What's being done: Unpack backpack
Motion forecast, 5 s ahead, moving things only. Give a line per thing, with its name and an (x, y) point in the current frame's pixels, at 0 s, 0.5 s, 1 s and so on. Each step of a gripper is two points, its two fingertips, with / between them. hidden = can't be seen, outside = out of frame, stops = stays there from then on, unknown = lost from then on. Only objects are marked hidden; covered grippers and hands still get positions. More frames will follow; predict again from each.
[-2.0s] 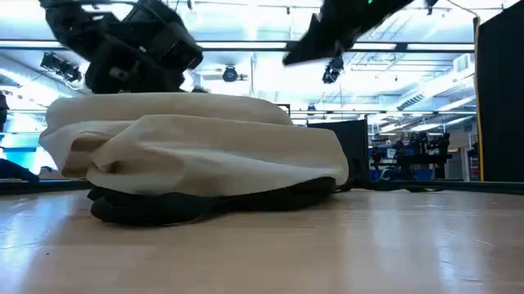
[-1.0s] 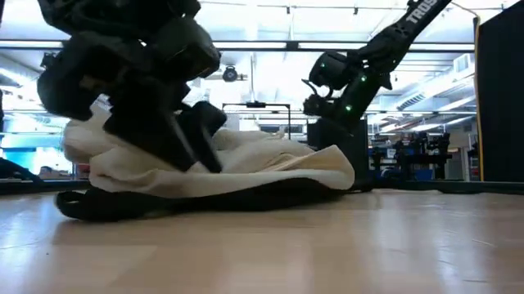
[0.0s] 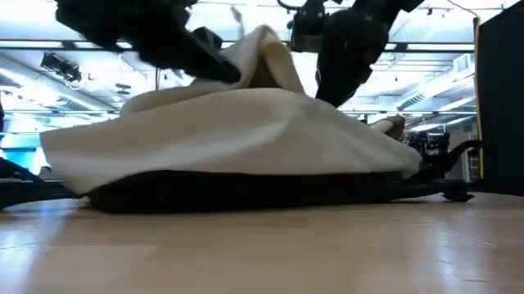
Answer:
beige and black backpack: (236, 140) (240, 150) (245, 159) (247, 165) (243, 164) (224, 164) (216, 164) (215, 164) (215, 163) (213, 163) (213, 155)
left gripper: (235, 82)/(240, 76) (238, 109)/(250, 100) (242, 135)/(261, 123) (252, 166)/(273, 152) (270, 163)/(286, 153) (266, 165)/(279, 154) (230, 175)/(247, 163) (207, 167)/(229, 156) (230, 149)/(246, 141) (234, 154)/(247, 145) (231, 135)/(243, 127)
right gripper: (321, 114)/(331, 114) (324, 114)/(333, 115) (327, 115)/(335, 116) (332, 172)/(340, 171) (296, 199)/(306, 201) (273, 192)/(282, 196) (288, 169)/(295, 171) (284, 152)/(277, 144) (263, 163)/(257, 141) (251, 175)/(247, 165) (245, 149)/(242, 141)

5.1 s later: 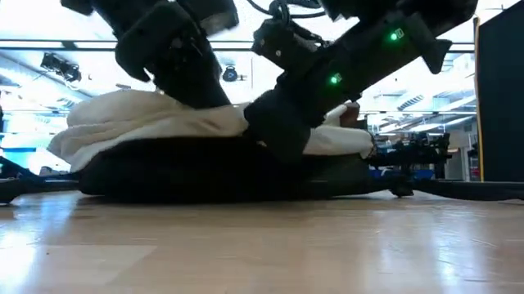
left gripper: (230, 128)/(242, 121) (226, 132)/(237, 124) (224, 132)/(234, 124) (223, 131)/(233, 123) (221, 130)/(231, 123) (216, 131)/(227, 122) (209, 133)/(222, 121) (204, 128)/(217, 117) (202, 108)/(211, 102) (194, 116)/(201, 110) (205, 118)/(218, 108)
right gripper: (244, 138)/(242, 131) (243, 135)/(239, 127) (243, 135)/(240, 128) (244, 137)/(242, 130) (245, 139)/(243, 132) (241, 137)/(239, 130) (238, 136)/(236, 130) (239, 137)/(236, 131) (248, 142)/(245, 136) (263, 152)/(260, 145) (251, 130)/(247, 123)

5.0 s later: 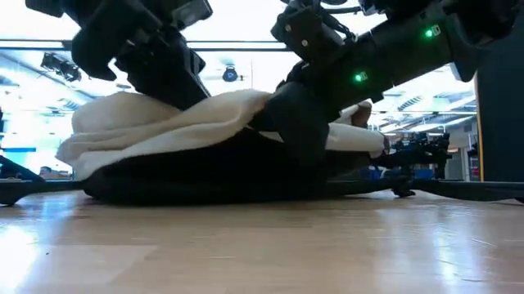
beige and black backpack: (216, 149) (220, 149) (219, 148) (219, 154) (218, 158) (217, 158) stops
left gripper: (205, 118)/(218, 108) (213, 123)/(226, 111) (210, 114)/(224, 101) (203, 113)/(215, 104) (216, 109)/(223, 104) (229, 92)/(234, 87) (180, 115)/(188, 109) (165, 120)/(171, 115) (181, 102)/(187, 97) (188, 89)/(194, 85) (187, 80)/(194, 76)
right gripper: (251, 130)/(247, 123) (251, 126)/(248, 119) (246, 126)/(243, 119) (257, 109)/(262, 96) (276, 136)/(282, 119) (281, 162)/(290, 142) (324, 167)/(333, 140) (322, 149)/(329, 134) (263, 135)/(260, 126) (239, 146)/(233, 138) (243, 171)/(237, 164)

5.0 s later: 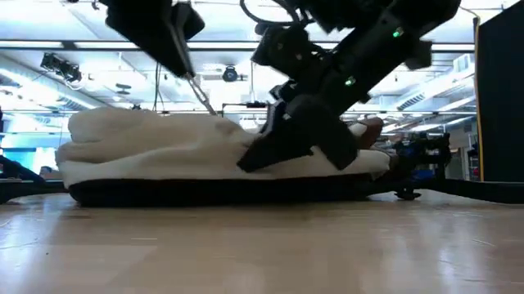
beige and black backpack: (216, 162) (242, 153) (269, 152) (296, 156) (298, 155) (272, 153) (165, 150) (122, 148) (138, 129) (144, 120) (158, 119)
left gripper: (187, 80)/(194, 76) (129, 85)/(138, 79) (77, 139)/(90, 135) (83, 137)/(94, 132) (86, 136)/(97, 131) (84, 130)/(96, 125) (85, 113)/(99, 108) (138, 103)/(149, 95) (183, 33)/(191, 25) (194, 14)/(202, 7) (178, 17)/(186, 11)
right gripper: (243, 171)/(237, 164) (326, 173)/(317, 166) (376, 177)/(368, 170) (404, 170)/(392, 167) (417, 134)/(400, 132) (427, 164)/(416, 154) (327, 149)/(319, 140) (280, 63)/(282, 54) (230, 85)/(224, 70) (216, 94)/(209, 81) (237, 92)/(229, 80)

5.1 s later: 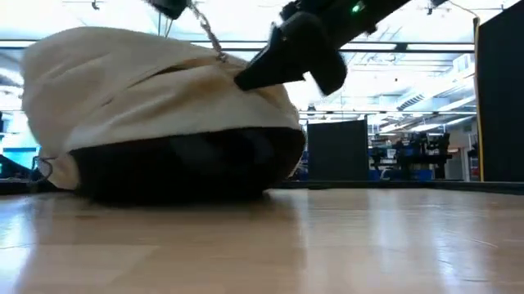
beige and black backpack: (161, 119) (148, 134) (154, 127) (165, 115) (169, 117) (170, 129) (175, 136) (188, 141) (188, 141) (186, 134) (179, 132)
left gripper: (174, 19)/(182, 12) (77, 13)/(119, 19) outside outside outside (196, 39)/(206, 35) (222, 77)/(229, 73) (243, 81)/(250, 76) (243, 80)/(250, 75) (253, 58)/(260, 53) (244, 48)/(253, 42)
right gripper: (242, 91)/(234, 79) (312, 88)/(307, 82) (283, 69)/(277, 60) (230, 47)/(221, 32) (217, 51)/(208, 36) (232, 73)/(224, 61) (240, 96)/(228, 84) (251, 116)/(242, 108) (259, 128)/(249, 121) (249, 113)/(237, 104) (237, 99)/(225, 89)

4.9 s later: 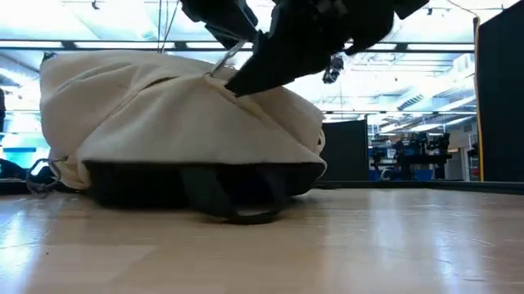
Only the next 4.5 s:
beige and black backpack: (179, 131) (179, 136) (178, 142) (178, 150) (183, 148) stops
left gripper: (250, 45)/(258, 38) (213, 48)/(222, 41) (145, 76)/(166, 75) (81, 136)/(115, 144) (125, 130)/(138, 125) (127, 89)/(138, 82) (73, 85)/(81, 79) (40, 158)/(56, 150) (46, 162)/(61, 154) (49, 164)/(64, 157)
right gripper: (237, 96)/(224, 86) (236, 109)/(226, 98) (234, 113)/(226, 103) (231, 113)/(222, 106) (218, 100)/(213, 93) (198, 70)/(190, 61) (200, 77)/(193, 68) (195, 80)/(186, 68) (157, 102)/(149, 93) (138, 114)/(129, 107)

